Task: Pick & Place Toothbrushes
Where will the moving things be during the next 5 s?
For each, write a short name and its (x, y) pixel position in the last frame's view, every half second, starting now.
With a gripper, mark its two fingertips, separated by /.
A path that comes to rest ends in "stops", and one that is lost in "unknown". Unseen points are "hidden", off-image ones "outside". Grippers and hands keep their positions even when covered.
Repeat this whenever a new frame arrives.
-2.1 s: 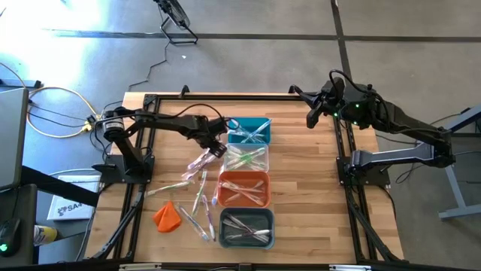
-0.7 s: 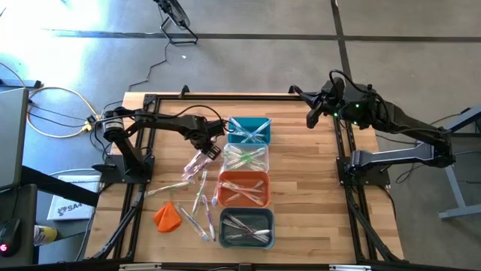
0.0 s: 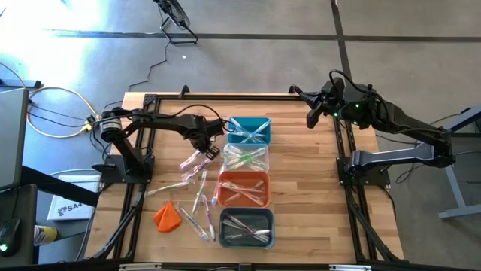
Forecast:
wrapped pink toothbrush: (195, 154) (197, 145) (210, 119) (225, 111) (231, 106) (237, 102) (241, 99) (241, 100) (241, 100) (241, 103) (248, 102)
robot's left gripper: (204, 147)/(205, 148) (205, 136)/(205, 136) (215, 112)/(216, 113) (226, 102)/(226, 103) (228, 93)/(228, 94) (236, 92)/(236, 92) (241, 92)/(241, 93) (241, 93)/(241, 93) (241, 92)/(241, 94) (241, 92)/(241, 99) (229, 100)/(230, 107)
robot's right gripper: (300, 95)/(300, 95) (300, 95)/(300, 95) (300, 93)/(300, 93) (283, 95)/(283, 95) (254, 106)/(255, 99) (239, 109)/(241, 101) (239, 109)/(241, 101) (240, 105)/(240, 103) (240, 104)/(240, 104) (241, 105)/(241, 105) (246, 105)/(246, 105)

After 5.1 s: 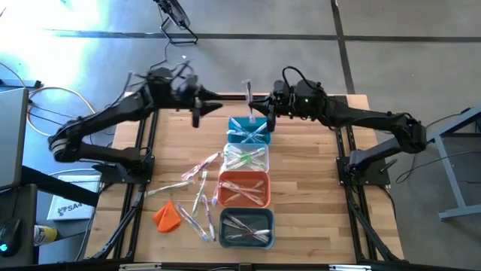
wrapped pink toothbrush: (250, 102) (253, 123) (248, 153) (243, 182) (241, 204) (242, 214) (243, 220) (244, 224) (244, 227) stops
robot's left gripper: (222, 98)/(222, 105) (189, 115)/(188, 123) (171, 124)/(171, 132) (172, 127)/(173, 134) stops
robot's right gripper: (249, 105)/(249, 104) (252, 124)/(252, 124) (257, 147)/(257, 147) (243, 178)/(243, 178) (240, 213)/(240, 213) (243, 219)/(243, 219) (244, 225)/(244, 224) (248, 229)/(249, 226) (245, 230)/(248, 226) (234, 225)/(234, 225) (234, 192)/(234, 191)

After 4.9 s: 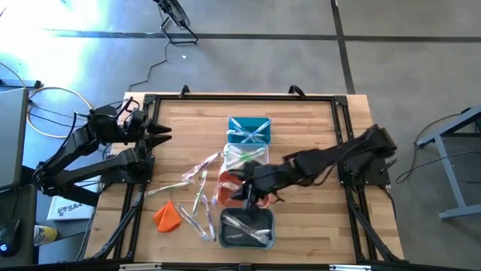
robot's left gripper: (172, 130)/(173, 136) (172, 130)/(173, 136) (172, 129)/(173, 136) (172, 129)/(173, 136) (172, 130)/(173, 135) (178, 134)/(179, 138) (182, 148)/(182, 152) (190, 151)/(191, 155) (195, 150)/(197, 154) (198, 147)/(203, 155) (204, 148)/(210, 155)
robot's right gripper: (233, 198)/(233, 197) (236, 179)/(236, 179) (241, 157)/(241, 157) (267, 141)/(267, 141) (286, 135)/(286, 134) (286, 130)/(286, 130) stops

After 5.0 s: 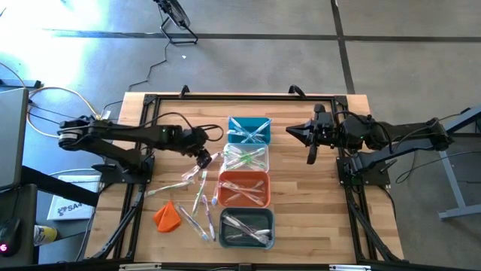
wrapped pink toothbrush: (201, 166) (201, 166) (201, 166) (201, 166) (201, 165) (199, 164) (197, 157) (205, 146) (212, 154) (211, 168) (220, 186)
robot's left gripper: (204, 148)/(210, 155) (204, 151)/(210, 158) (208, 153)/(213, 160) (207, 155)/(212, 162) (206, 157)/(211, 163) (208, 159)/(208, 160) (207, 152)/(208, 152) (213, 138)/(213, 139) (220, 146)/(220, 147) (220, 163)/(220, 164) (227, 179)/(227, 179)
robot's right gripper: (286, 129)/(286, 129) (286, 129)/(286, 129) (286, 129)/(286, 129) (286, 129)/(286, 129) (285, 131)/(285, 131) (285, 131)/(285, 131) (285, 131)/(285, 131) (285, 131)/(285, 130) (285, 128)/(285, 128) (285, 129)/(285, 129) (289, 141)/(289, 141)

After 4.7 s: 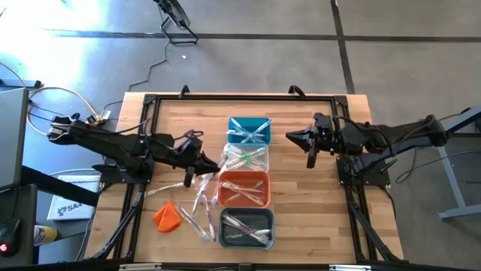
wrapped pink toothbrush: (211, 174) (225, 193) (247, 212) (246, 219) (245, 226) (244, 232) (245, 234) (248, 237) (250, 241) stops
robot's left gripper: (220, 168)/(220, 169) (234, 186)/(234, 186) (254, 207)/(254, 208) (261, 214)/(261, 215) (260, 216)/(260, 217) (251, 221)/(251, 222) (250, 220)/(251, 225) (254, 219)/(256, 225) (226, 192)/(228, 200) (188, 175)/(191, 182) (180, 178)/(180, 179)
robot's right gripper: (286, 134)/(286, 134) (289, 146)/(289, 146) (299, 154)/(299, 154) (307, 158)/(307, 158) (306, 156)/(306, 155) (307, 156)/(307, 156) (307, 156)/(307, 156) (307, 156)/(307, 156) (308, 157)/(308, 156) (308, 153)/(308, 153) (310, 138)/(310, 138)

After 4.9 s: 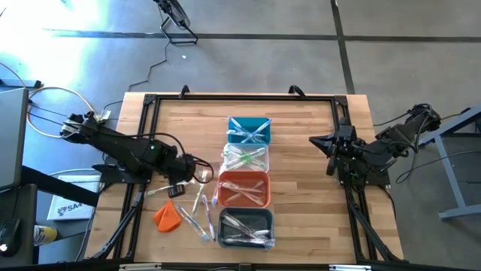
wrapped pale green toothbrush: (170, 187) (170, 187) (170, 187) (170, 187) (170, 187) (170, 187) (170, 186) (180, 179) (196, 170) (215, 161) (231, 156)
robot's left gripper: (181, 175)/(182, 177) (172, 184)/(172, 184) (177, 182)/(178, 184) (175, 178)/(176, 185) (170, 184)/(171, 189) (171, 184)/(173, 189) (172, 185)/(172, 185) (181, 183)/(181, 183) (199, 161)/(199, 161) (218, 151)/(218, 151) (236, 154)/(236, 154)

